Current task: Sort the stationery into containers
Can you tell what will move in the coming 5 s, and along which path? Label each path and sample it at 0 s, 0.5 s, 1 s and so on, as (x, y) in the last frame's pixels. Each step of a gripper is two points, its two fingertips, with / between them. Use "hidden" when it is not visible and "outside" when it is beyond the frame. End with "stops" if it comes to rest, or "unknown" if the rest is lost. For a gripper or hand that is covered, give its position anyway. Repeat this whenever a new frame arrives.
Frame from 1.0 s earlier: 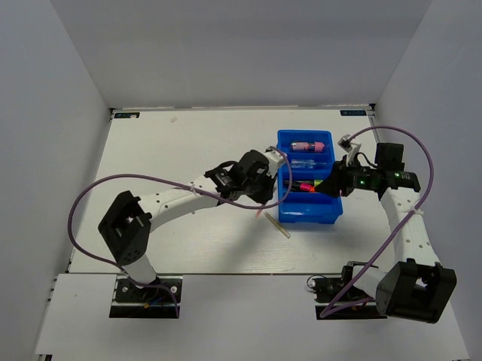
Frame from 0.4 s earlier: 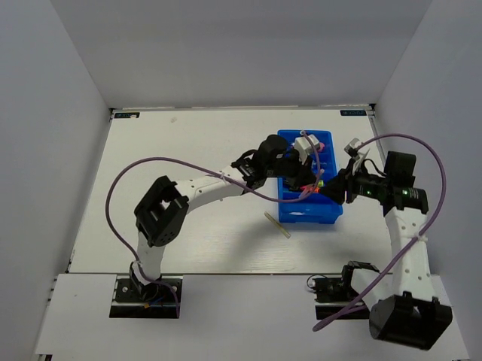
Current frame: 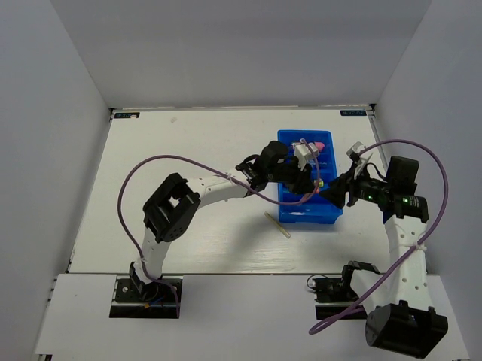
thin pink pen: (309, 195) (314, 206) (314, 206) hidden hidden hidden hidden hidden (314, 206) (314, 206) hidden
pale yellow pen: (277, 225) (277, 225) (277, 225) (277, 225) (277, 225) (276, 225) (267, 225) (253, 215) hidden hidden (300, 202)
robot's left gripper: (314, 185)/(316, 189) (304, 184)/(304, 184) (213, 200)/(233, 206) (185, 221)/(206, 225) (183, 223)/(204, 227) (181, 225)/(202, 229) (179, 225)/(200, 229) (179, 225)/(200, 229) (180, 226)/(201, 230) stops
robot's right gripper: (320, 192)/(328, 183) (322, 193)/(322, 193) (307, 248)/(309, 237) (295, 248)/(302, 234) (283, 244)/(292, 233) (280, 240)/(285, 233) (277, 234)/(277, 234) (266, 232)/(266, 232) (288, 184)/(288, 183) (319, 189)/(319, 188) (315, 203)/(315, 202)

